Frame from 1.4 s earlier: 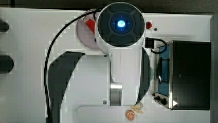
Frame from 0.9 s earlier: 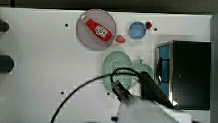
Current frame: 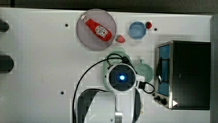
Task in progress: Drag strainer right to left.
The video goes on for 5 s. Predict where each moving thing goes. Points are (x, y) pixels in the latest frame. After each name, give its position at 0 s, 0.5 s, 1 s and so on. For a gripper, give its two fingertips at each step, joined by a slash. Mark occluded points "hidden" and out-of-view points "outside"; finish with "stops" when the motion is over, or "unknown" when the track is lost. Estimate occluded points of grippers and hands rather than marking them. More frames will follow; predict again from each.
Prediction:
green oval strainer: (118, 73) (117, 73) (116, 73) (115, 72) (106, 73) (95, 73) (81, 74) (72, 72) (65, 71) (56, 72) (48, 73)
gripper: (123, 89)/(113, 73) (118, 83)/(114, 68) (113, 86)/(111, 73) (108, 83)/(106, 70) (98, 84)/(97, 70) (86, 83)/(86, 69) (75, 84)/(75, 71) (67, 82)/(67, 69) (57, 80)/(58, 67) (47, 81)/(47, 67) (40, 82)/(40, 68)

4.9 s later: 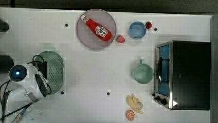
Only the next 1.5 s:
gripper: (41, 82)/(41, 68) (43, 83)/(42, 70) (58, 71)/(52, 56) (130, 62)/(120, 39)

